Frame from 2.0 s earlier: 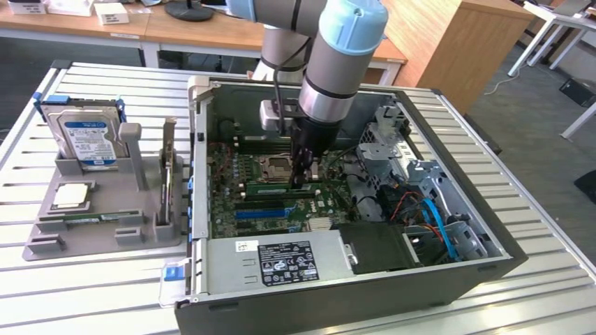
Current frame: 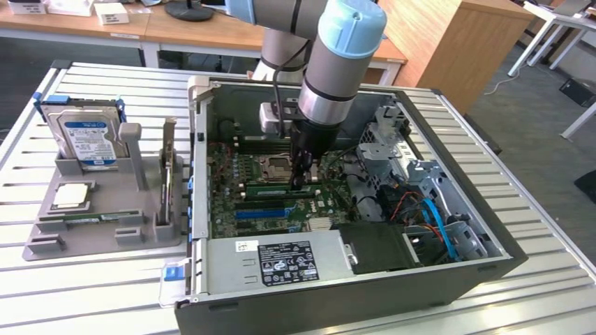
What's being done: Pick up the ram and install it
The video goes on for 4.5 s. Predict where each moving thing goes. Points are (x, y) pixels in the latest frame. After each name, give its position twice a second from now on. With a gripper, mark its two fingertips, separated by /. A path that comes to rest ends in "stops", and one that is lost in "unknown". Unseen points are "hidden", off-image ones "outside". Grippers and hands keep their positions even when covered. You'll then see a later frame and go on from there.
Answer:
black robot gripper: (295, 191)/(295, 188) (296, 192)/(295, 186) (296, 194)/(294, 184) (297, 191)/(295, 180) (299, 185)/(297, 174) (300, 177)/(299, 166) stops

